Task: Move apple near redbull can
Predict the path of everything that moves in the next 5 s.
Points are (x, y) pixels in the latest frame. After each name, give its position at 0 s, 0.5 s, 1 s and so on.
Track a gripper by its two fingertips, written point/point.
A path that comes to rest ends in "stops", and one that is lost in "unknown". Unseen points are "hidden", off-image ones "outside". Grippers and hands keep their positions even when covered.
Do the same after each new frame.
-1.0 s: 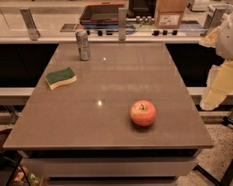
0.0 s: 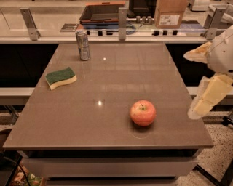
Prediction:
red apple: (143, 113) (143, 113) (143, 113) (143, 113) (143, 113) (143, 113) (143, 113) (143, 110) (142, 109) (141, 108) (141, 101)
robot gripper: (184, 56)/(191, 116) (172, 67)/(176, 124) (162, 75)/(161, 130) (157, 77)/(151, 129) (153, 81)/(146, 130) (150, 86)/(144, 131) (147, 92)/(143, 132) (144, 95)/(140, 125) (143, 96)/(138, 122) (142, 95)/(137, 121) (142, 88)/(137, 114)

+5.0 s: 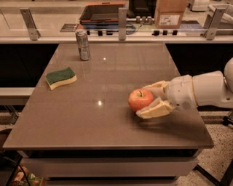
red apple: (141, 101) (138, 83) (134, 65) (127, 51) (112, 44) (108, 44) (108, 46) (108, 49) (107, 52) (104, 53) (102, 54)
robot gripper: (142, 88)/(137, 114) (139, 72)/(133, 95) (137, 56)/(128, 76) (131, 43)/(121, 61) (116, 38)/(108, 54) (111, 37)/(103, 52) (111, 39)/(103, 54) (110, 43)/(103, 56) (108, 46)/(102, 60) (106, 47)/(99, 61) (103, 48)/(96, 62)

